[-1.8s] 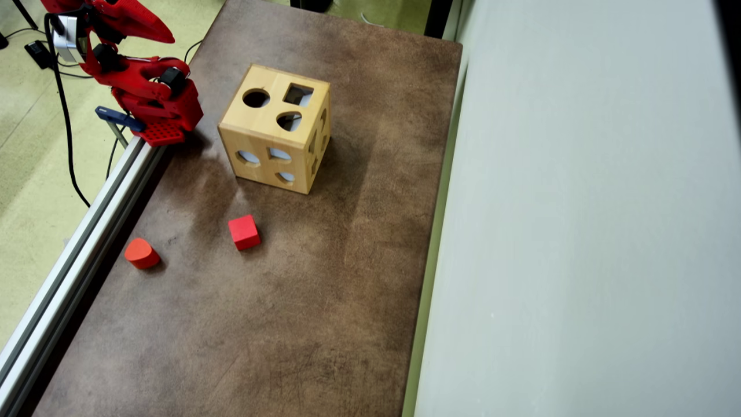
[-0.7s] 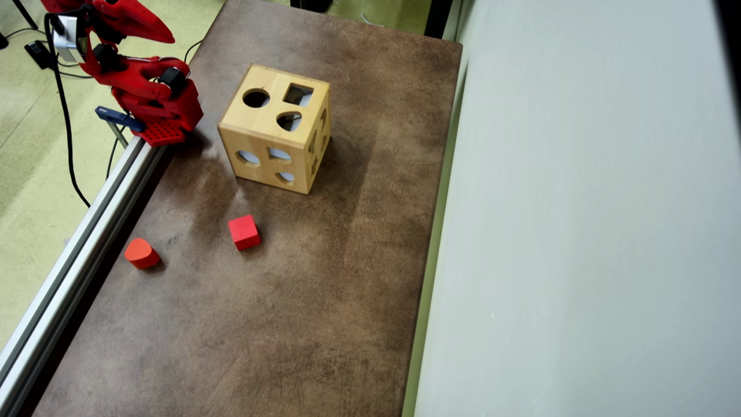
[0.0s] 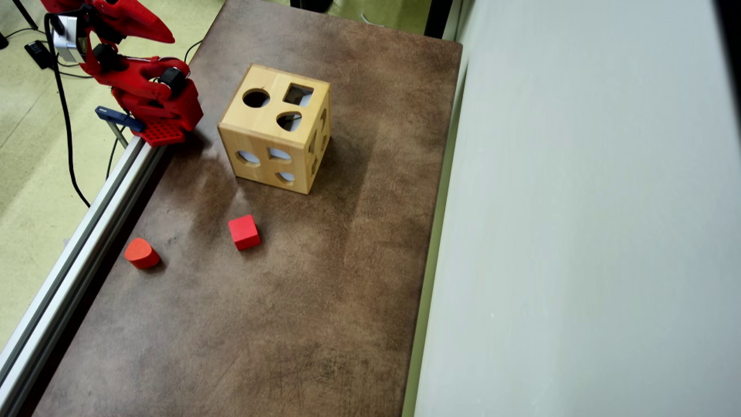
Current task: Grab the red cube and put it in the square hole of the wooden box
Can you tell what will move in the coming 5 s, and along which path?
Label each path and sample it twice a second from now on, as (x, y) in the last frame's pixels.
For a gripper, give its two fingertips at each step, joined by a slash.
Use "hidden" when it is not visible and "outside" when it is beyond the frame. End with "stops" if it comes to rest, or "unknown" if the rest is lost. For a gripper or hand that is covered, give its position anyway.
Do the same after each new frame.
gripper: (180, 47)/(180, 46) (180, 47)/(180, 46) (211, 37)/(212, 37) (225, 156)/(226, 156) (242, 215)/(242, 215) (242, 223)/(243, 222) (234, 222)/(249, 218) (218, 223)/(242, 217) (222, 232)/(246, 226) (228, 229)/(251, 222) (232, 234)/(254, 227)

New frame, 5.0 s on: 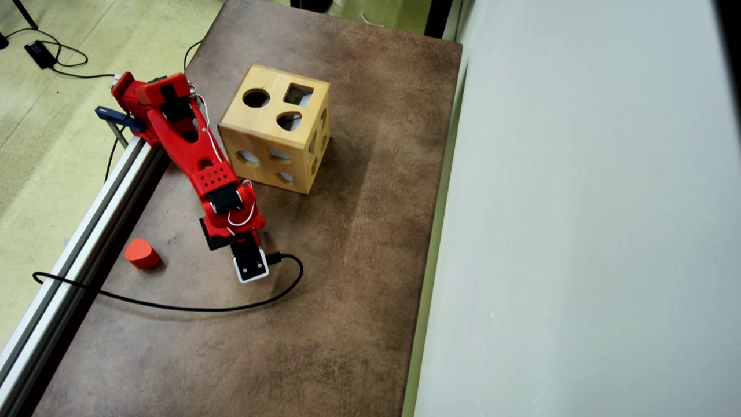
red cube: (244, 233) (242, 227) (240, 220) (232, 202) (215, 167) (258, 136) (290, 96) (296, 77) (295, 77) (295, 81) (297, 87)
gripper: (232, 234)/(254, 227) (237, 232)/(257, 225) (237, 232)/(253, 227) (222, 196)/(241, 198) (212, 166)/(225, 174) (250, 140)/(264, 149) (282, 95)/(297, 100) (286, 75)/(302, 79) (285, 76)/(302, 79) (282, 80)/(299, 83) (283, 85)/(299, 89)

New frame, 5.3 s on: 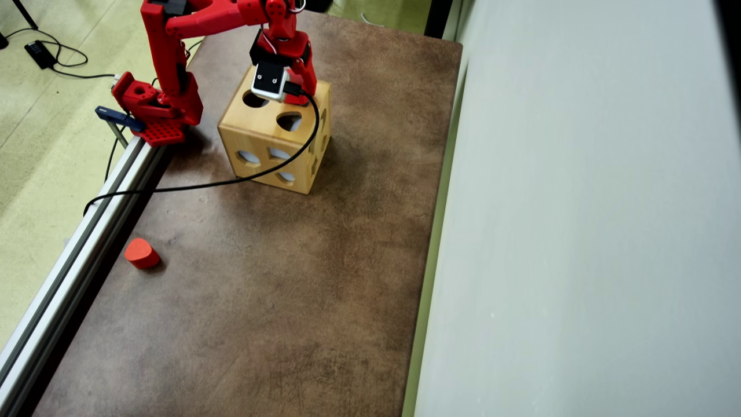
gripper: (285, 87)/(301, 92) (287, 89)/(303, 94) (287, 87)/(303, 92) (282, 89)/(308, 98) (217, 4)/outside (171, 15)/outside (167, 34)/(159, 12) (178, 49)/(178, 49) stops

